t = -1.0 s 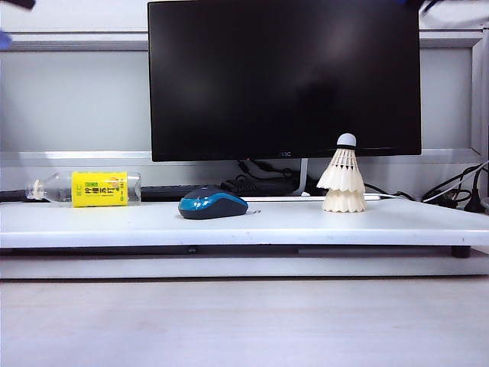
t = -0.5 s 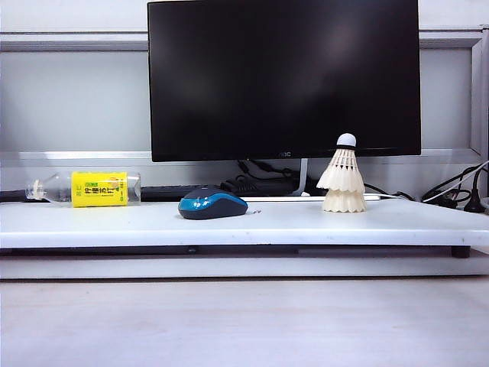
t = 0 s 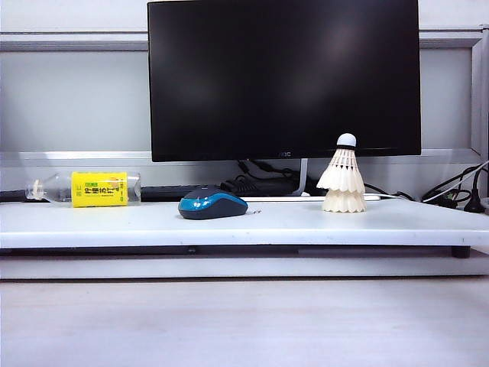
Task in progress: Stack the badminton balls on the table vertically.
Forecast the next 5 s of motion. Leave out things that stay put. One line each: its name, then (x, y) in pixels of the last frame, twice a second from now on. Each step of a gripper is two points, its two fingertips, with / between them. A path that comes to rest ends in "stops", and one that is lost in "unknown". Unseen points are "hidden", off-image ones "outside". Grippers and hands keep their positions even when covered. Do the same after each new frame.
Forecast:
robot's right gripper: outside (457, 43)/(457, 43) outside outside outside outside outside outside outside outside outside

